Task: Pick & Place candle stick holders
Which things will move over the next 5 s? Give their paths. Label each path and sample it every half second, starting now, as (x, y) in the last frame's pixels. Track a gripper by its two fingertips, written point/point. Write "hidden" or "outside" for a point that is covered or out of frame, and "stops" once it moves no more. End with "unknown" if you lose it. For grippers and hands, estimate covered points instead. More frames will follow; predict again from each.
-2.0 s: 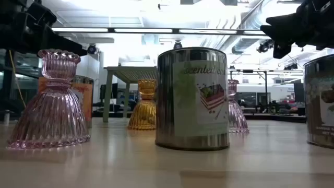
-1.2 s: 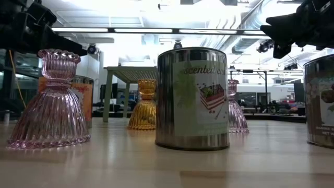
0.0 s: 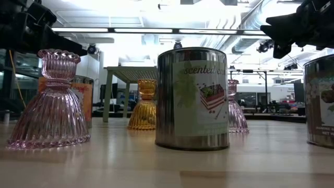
robot's right gripper: (266, 21)/(261, 27) (266, 21)/(261, 27) (266, 21)/(261, 27) (264, 24)/(260, 31) (272, 28)/(266, 35) (272, 30)/(266, 38) (249, 44)/(245, 49) (233, 61)/(230, 64) (228, 76)/(222, 79) (231, 69)/(222, 71) (226, 78)/(217, 80)

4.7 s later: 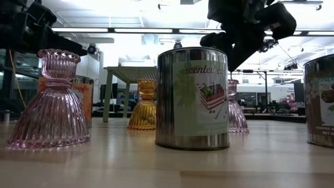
pink glass candlestick holder: (230, 107) (231, 107) (232, 106) (231, 105) hidden (172, 18) (166, 34) (170, 51) (174, 53) (176, 59) (175, 59)
robot's right gripper: (227, 72)/(218, 73) (226, 86)/(217, 86) (225, 90)/(217, 90) (222, 86)/(221, 87) (209, 56)/(208, 56) (184, 7)/(183, 8) (166, 26)/(166, 26) (173, 37)/(173, 38) (175, 48)/(175, 49) stops

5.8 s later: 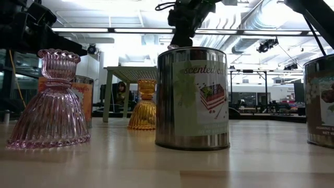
robot's left gripper: (87, 53)/(82, 49) (87, 53)/(82, 49) (87, 53)/(82, 49) (87, 53)/(82, 49) (88, 42)/(82, 35) (96, 40)/(95, 35) (132, 44)/(134, 41) (163, 58)/(167, 56) (164, 59)/(171, 54) (168, 58)/(176, 52) (171, 60)/(179, 54)
robot's right gripper: (170, 46)/(171, 50) (177, 33)/(177, 38) (186, 26)/(186, 32) (210, 34)/(210, 39) (233, 41)/(229, 47) (234, 38)/(231, 44) (234, 44)/(232, 49) (236, 48)/(233, 52) (238, 52)/(235, 56) stops

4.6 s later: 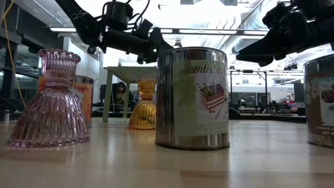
robot's left gripper: (168, 57)/(176, 51) (173, 61)/(181, 55) (175, 62)/(184, 56) (178, 59)/(181, 57) (180, 56)/(183, 54) (189, 57)/(194, 56) (193, 60)/(198, 59) (191, 63)/(196, 62) stops

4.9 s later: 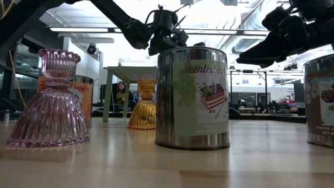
candle tin with green label: (192, 99) (192, 99) (192, 99) (192, 99) (192, 99) (192, 99) (192, 99) (192, 99) (187, 99) (173, 99) (160, 99)
robot's left gripper: (193, 64)/(198, 62) (193, 64)/(199, 63) (190, 62)/(204, 60) (183, 53)/(197, 53) (175, 43)/(184, 43) (179, 35)/(177, 28) (183, 39)/(168, 24) (188, 42)/(169, 33) (194, 60)/(173, 56) (187, 55)/(171, 55) (164, 64)/(147, 60)
robot's right gripper: (239, 57)/(236, 60) (239, 57)/(236, 61) (240, 60)/(237, 64) (242, 64)/(239, 68) (244, 63)/(240, 68) (248, 63)/(243, 69) (251, 65)/(245, 71) (253, 70)/(247, 75) (256, 74)/(249, 79) stops

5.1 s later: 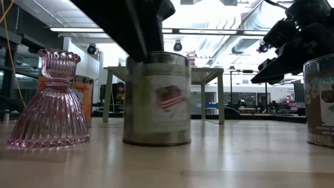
candle tin with green label: (158, 99) (139, 99) (136, 99) (134, 99) (133, 93) (140, 83) (140, 72) (141, 59) (146, 29) (150, 30) (154, 41)
robot's left gripper: (158, 66)/(139, 63) (136, 74)/(118, 73) (132, 75)/(117, 75) (123, 76)/(117, 75) (108, 75)/(108, 74) (130, 48)/(130, 48) (132, 45)/(132, 45) (136, 22)/(136, 22) outside (152, 5)/(152, 5) (159, 21)/(159, 21)

